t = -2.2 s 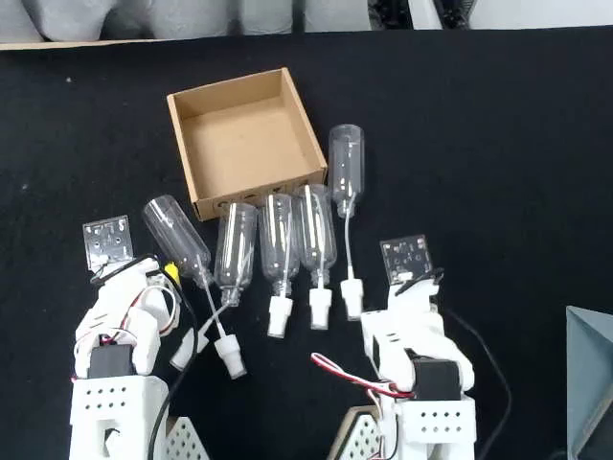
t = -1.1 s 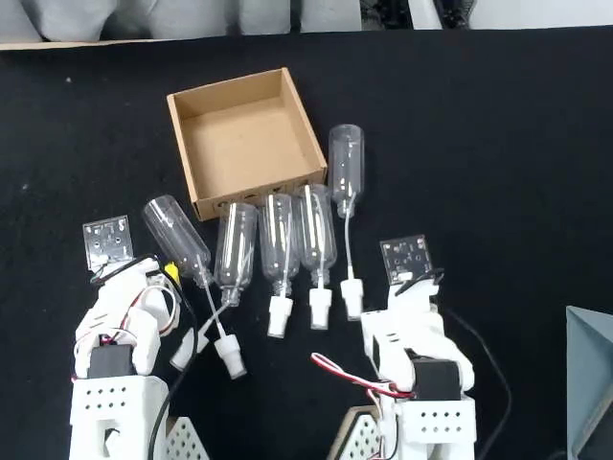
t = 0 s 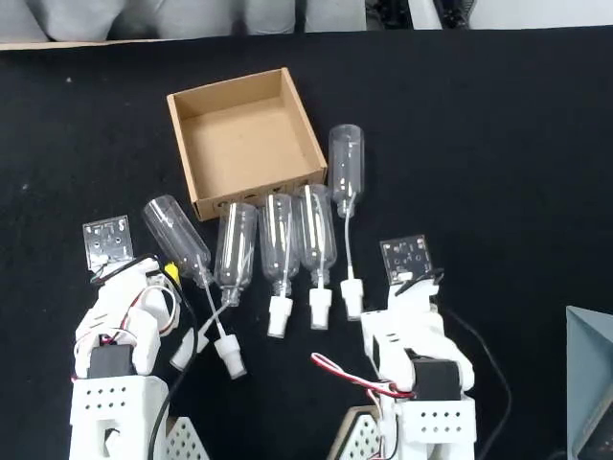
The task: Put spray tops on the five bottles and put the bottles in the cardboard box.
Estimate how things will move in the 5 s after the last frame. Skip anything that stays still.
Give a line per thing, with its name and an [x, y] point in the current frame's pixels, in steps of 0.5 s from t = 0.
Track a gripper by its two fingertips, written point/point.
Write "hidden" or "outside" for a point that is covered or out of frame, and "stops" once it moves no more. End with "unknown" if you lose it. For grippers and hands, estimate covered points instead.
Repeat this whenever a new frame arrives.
right gripper: [400, 278]/[410, 277] [400, 278]/[410, 277] [400, 278]/[410, 277] [397, 274]/[406, 271] [404, 258]/[417, 255] [414, 233]/[430, 229] [406, 190]/[425, 186] [384, 158]/[411, 154] [365, 158]/[395, 153] [346, 157]/[379, 152] [331, 158]/[367, 152]

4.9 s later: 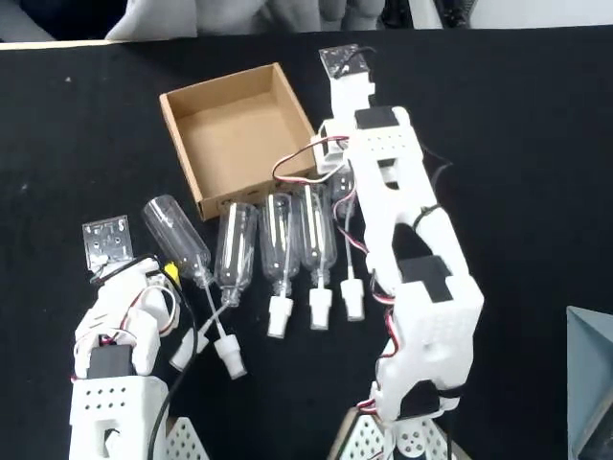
clear plastic bottle: [346, 168] [346, 168] [346, 169] [347, 174] [351, 179] [370, 179] [395, 173] [399, 175] [403, 225] [419, 268] [411, 292]
white spray top: [351, 280] [351, 280] [351, 280] [351, 280] [353, 280] [357, 281] [358, 284] [350, 289] [339, 309] [334, 326] [341, 330]
right gripper: [330, 157]/[366, 151] [332, 158]/[370, 153] [330, 157]/[369, 153] [329, 163]/[366, 159] [334, 166]/[369, 164] [356, 163]/[390, 168] [385, 154]/[417, 170] [393, 155]/[421, 177] [408, 203]/[424, 235] [428, 247]/[437, 284] [427, 246]/[439, 303]

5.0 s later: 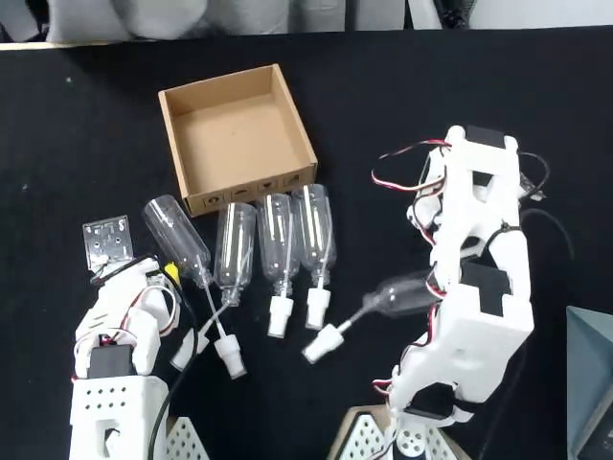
white spray top: [341, 330] [342, 333] [342, 333] [342, 333] [342, 333] [342, 333] [342, 333] [342, 333] [342, 332] [340, 328] [333, 319]
right gripper: [427, 246]/[439, 303] [423, 241]/[437, 298] [444, 229]/[473, 270] [445, 233]/[494, 247] [437, 268]/[477, 248] [420, 302]/[443, 263] [413, 318]/[423, 270] [409, 325]/[416, 276] [406, 327]/[410, 280] [405, 324]/[417, 279] [395, 319]/[424, 282]

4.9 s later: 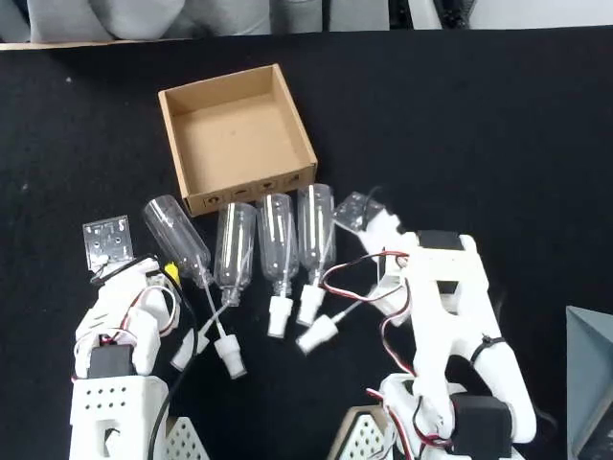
clear plastic bottle: [420, 291] [418, 291] [418, 292] [420, 294] [421, 295] [421, 297] [423, 326] [425, 351] [423, 349] [415, 313] [414, 276]
white spray top: [334, 320] [328, 317] [326, 315] [326, 315] [326, 315] [326, 315] [323, 321] [321, 328] [319, 329] [317, 310] [316, 280]
right gripper: [397, 320]/[424, 282] [390, 315]/[425, 283] [391, 314]/[424, 282] [396, 317]/[423, 279] [401, 320]/[422, 276] [402, 321]/[421, 279] [399, 338]/[417, 303] [396, 355]/[413, 323] [397, 355]/[416, 324] [395, 319]/[425, 295] [394, 282]/[428, 261]

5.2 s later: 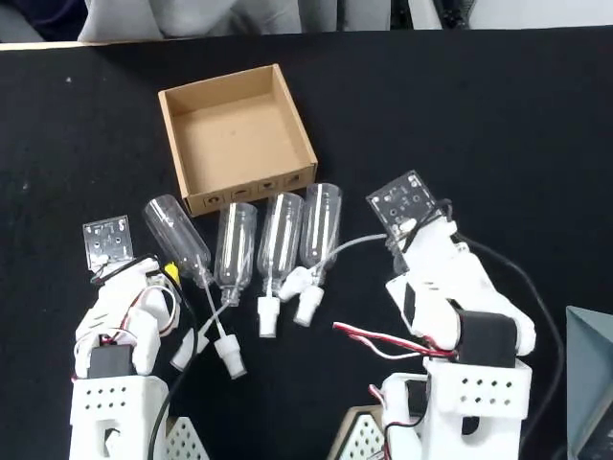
clear plastic bottle: [414, 261] [408, 249] [403, 231] [400, 230] [402, 232] [411, 233] [421, 231] stops
clear plastic bottle: [178, 240] [178, 240] [178, 240] [178, 240] [178, 240] [178, 240] [178, 240] [178, 240] [178, 240] [167, 245] [138, 255]
left gripper: [165, 270]/[173, 268] [165, 270]/[173, 268] [160, 250]/[169, 248] [156, 261]/[168, 266] [171, 281]/[183, 293] [196, 302]/[204, 319] [209, 323]/[208, 348] [225, 339]/[216, 377] [231, 345]/[222, 385] [233, 346]/[225, 379] [236, 339]/[232, 362]
right gripper: [394, 267]/[429, 247] [389, 256]/[425, 237] [384, 236]/[422, 221] [380, 234]/[419, 221] [383, 236]/[421, 223] [392, 235]/[431, 224] [402, 233]/[441, 224] stops

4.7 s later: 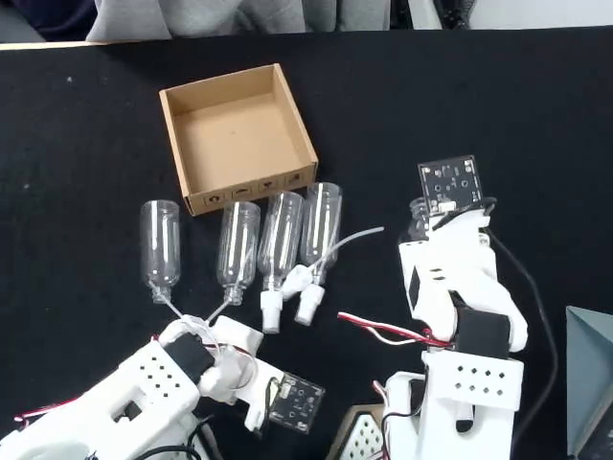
clear plastic bottle: [425, 231] [425, 231] [425, 231] [425, 231] [426, 230] [424, 231] [415, 234] [393, 235] [371, 234] stops
clear plastic bottle: [239, 249] [239, 249] [239, 246] [215, 239] [213, 239] [213, 239] hidden hidden hidden [219, 237] [220, 237]
clear plastic bottle: [160, 249] [124, 259] [57, 271] [69, 269] [65, 270] stops
white spray top: [200, 330] [200, 330] [193, 333] [167, 350] hidden hidden [166, 369] stops
white spray top: [213, 342] [218, 337] [232, 331] hidden hidden hidden [307, 213] [297, 204] [270, 191] [243, 194] [244, 192]
left gripper: [233, 345]/[224, 374] [239, 334]/[237, 355] [250, 322]/[254, 341] [265, 297]/[274, 312] [293, 264]/[305, 277] [315, 231]/[329, 243] [314, 200]/[328, 211] [302, 179]/[317, 189] [275, 164]/[289, 168] [227, 140]/[239, 141] [213, 136]/[225, 136]
right gripper: [406, 232]/[445, 224] [406, 232]/[445, 224] [406, 232]/[445, 224] [406, 232]/[445, 224] [407, 231]/[446, 224] [405, 232]/[444, 224] [396, 235]/[435, 228] [373, 239]/[412, 230] [351, 239]/[391, 228] stops

